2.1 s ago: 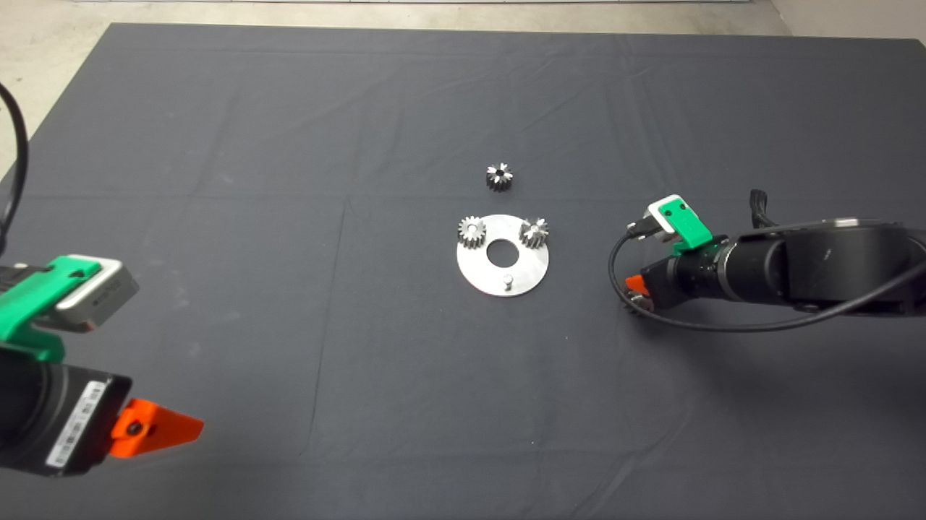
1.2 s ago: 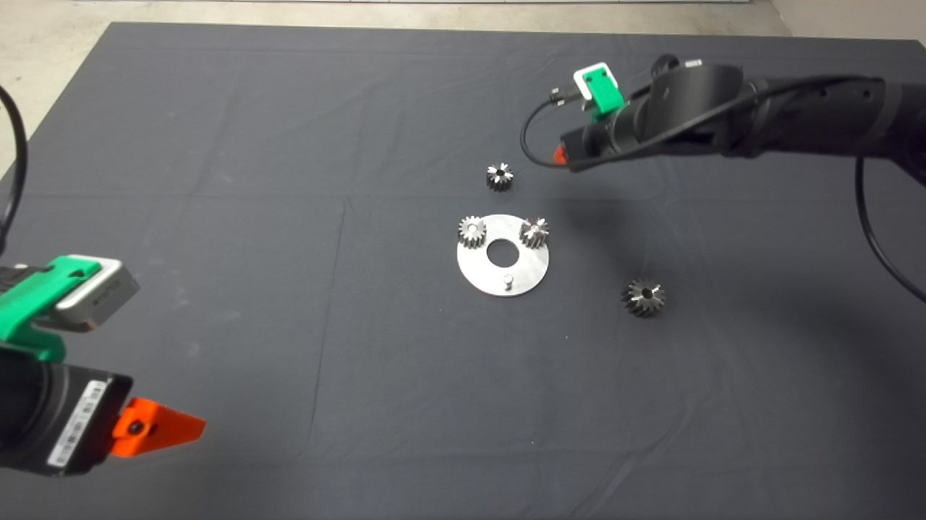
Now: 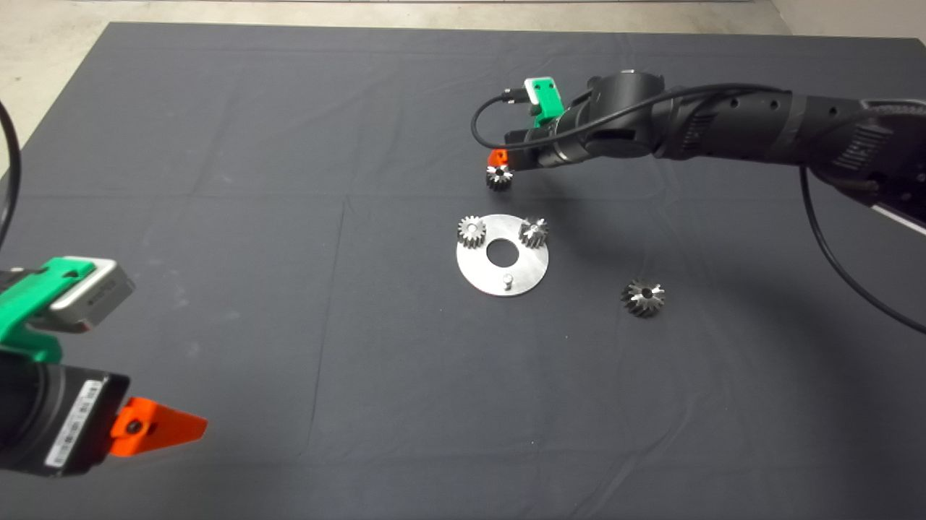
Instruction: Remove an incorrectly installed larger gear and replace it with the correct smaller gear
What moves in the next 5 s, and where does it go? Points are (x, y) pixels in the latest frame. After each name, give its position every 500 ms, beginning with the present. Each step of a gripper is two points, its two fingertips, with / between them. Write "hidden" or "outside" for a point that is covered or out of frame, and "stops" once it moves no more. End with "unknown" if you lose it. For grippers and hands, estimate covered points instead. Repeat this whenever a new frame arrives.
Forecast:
left gripper: (204, 430)/(207, 420) (204, 430)/(207, 420) (204, 430)/(207, 420) (204, 433)/(207, 423) (204, 442)/(207, 432) (198, 456)/(201, 446) (170, 477)/(174, 466) (157, 495)/(163, 483) (157, 501)/(163, 489) (162, 500)/(166, 489) (168, 502)/(173, 490)
right gripper: (489, 160)/(514, 153) (469, 159)/(511, 157) (474, 172)/(515, 169) (479, 181)/(519, 176) (477, 183)/(519, 177) (473, 184)/(514, 178) (470, 188)/(510, 181) (469, 187)/(509, 180) (474, 184)/(512, 176) (478, 183)/(513, 174) (483, 183)/(510, 173)

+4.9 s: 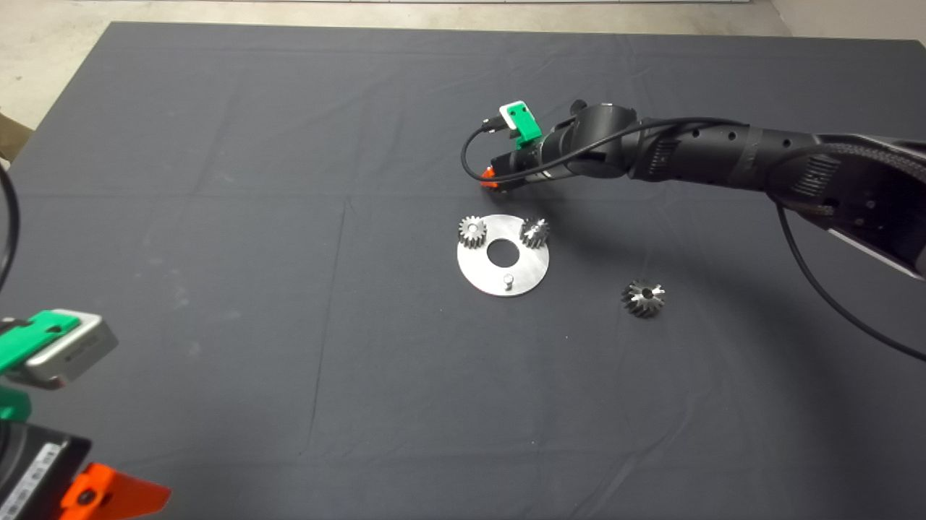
small metal gear: (499, 176) (499, 176) (499, 176) (499, 176) (499, 176) (496, 174) (496, 144) (506, 132) (543, 163) (557, 188) (567, 203)
right gripper: (482, 183)/(511, 173) (486, 182)/(508, 172) (486, 181)/(507, 172) (487, 181)/(506, 172) (488, 181)/(506, 172) (483, 178)/(503, 170) (483, 148)/(503, 139) (494, 136)/(513, 125) (528, 169)/(550, 153) (542, 195)/(562, 175) (551, 213)/(571, 187)

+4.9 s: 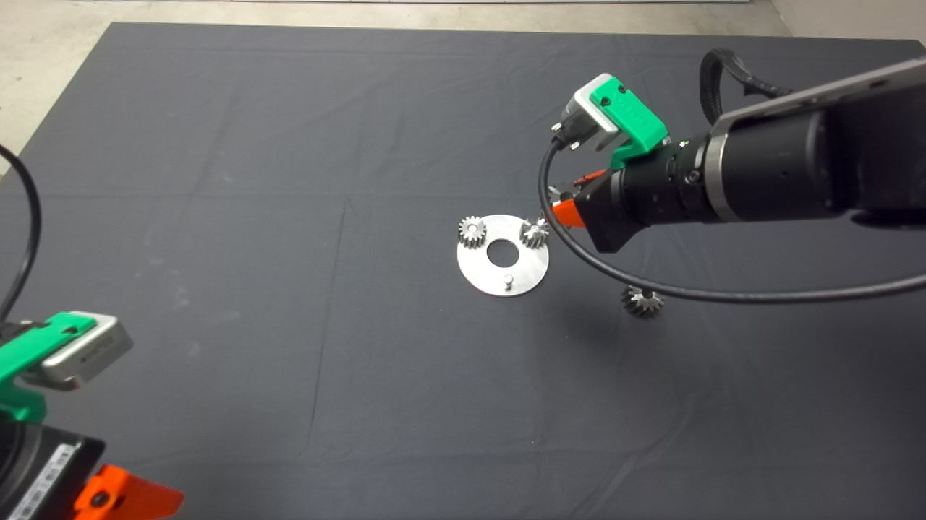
small metal gear: (567, 201) (565, 220) (570, 234) (562, 261) (552, 259) (547, 261) (545, 254) (537, 251) (532, 254) (531, 260) (531, 267)
left gripper: (179, 506)/(184, 494) (176, 506)/(181, 494) (175, 506)/(179, 494) (175, 506)/(179, 494) (175, 509)/(179, 497) (175, 513)/(179, 501) (169, 514)/(173, 503) (161, 515)/(166, 504) stops
right gripper: (551, 209)/(572, 185) (547, 232)/(569, 203) (551, 245)/(573, 215) (540, 273)/(564, 243) (531, 270)/(556, 243) (525, 272)/(552, 246) (526, 267)/(552, 242) (520, 266)/(545, 240) (514, 270)/(540, 244) (513, 275)/(540, 250) (512, 280)/(540, 257)

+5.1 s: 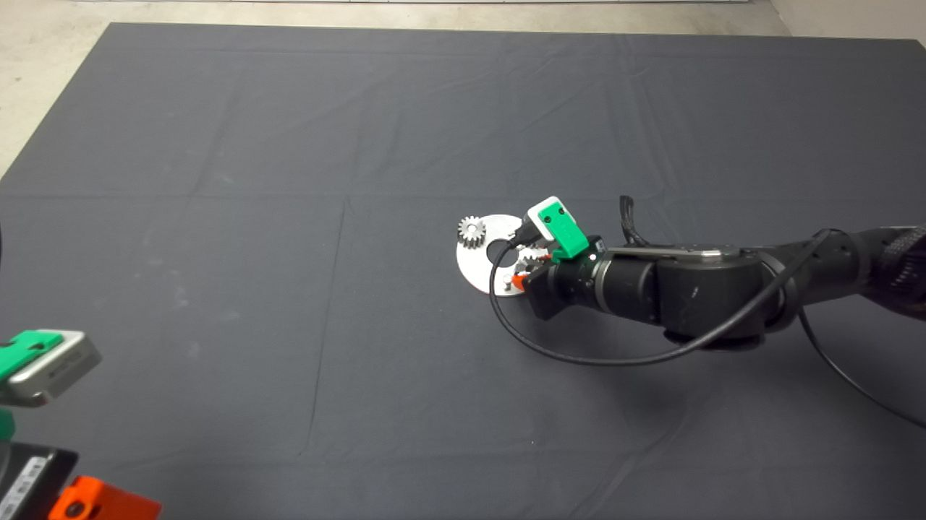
small metal gear: (531, 269) (509, 269) (509, 267) (511, 266) (511, 268) (511, 269) (510, 271) (510, 275) stops
right gripper: (512, 282)/(540, 259) (492, 279)/(519, 260) (493, 277)/(520, 259) (496, 276)/(522, 257) (496, 278)/(522, 260) (496, 279)/(522, 260) (496, 282)/(522, 263) (495, 285)/(521, 266) stops

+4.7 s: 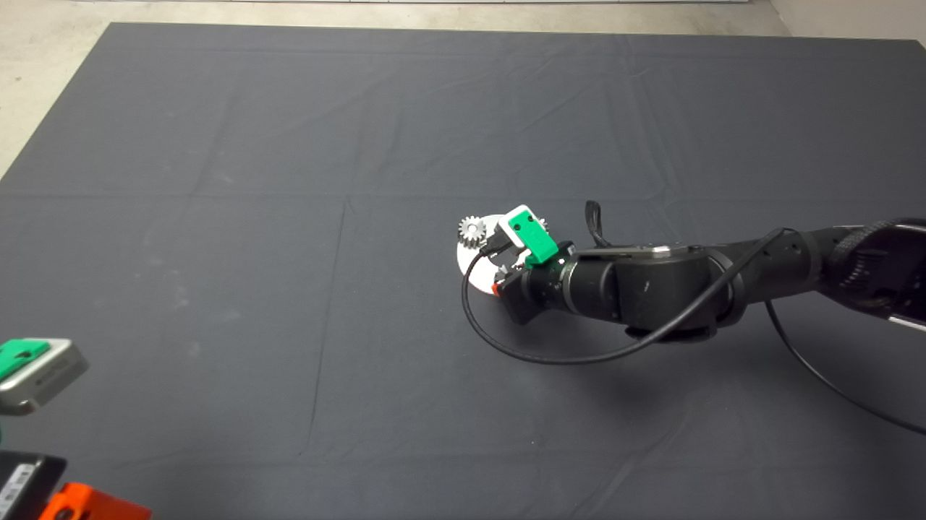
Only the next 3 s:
right gripper: (493, 289)/(519, 270) (495, 288)/(521, 270) (494, 283)/(520, 265) (495, 286)/(522, 269) (495, 287)/(522, 270) (495, 289)/(526, 270) (517, 273)/(551, 248)

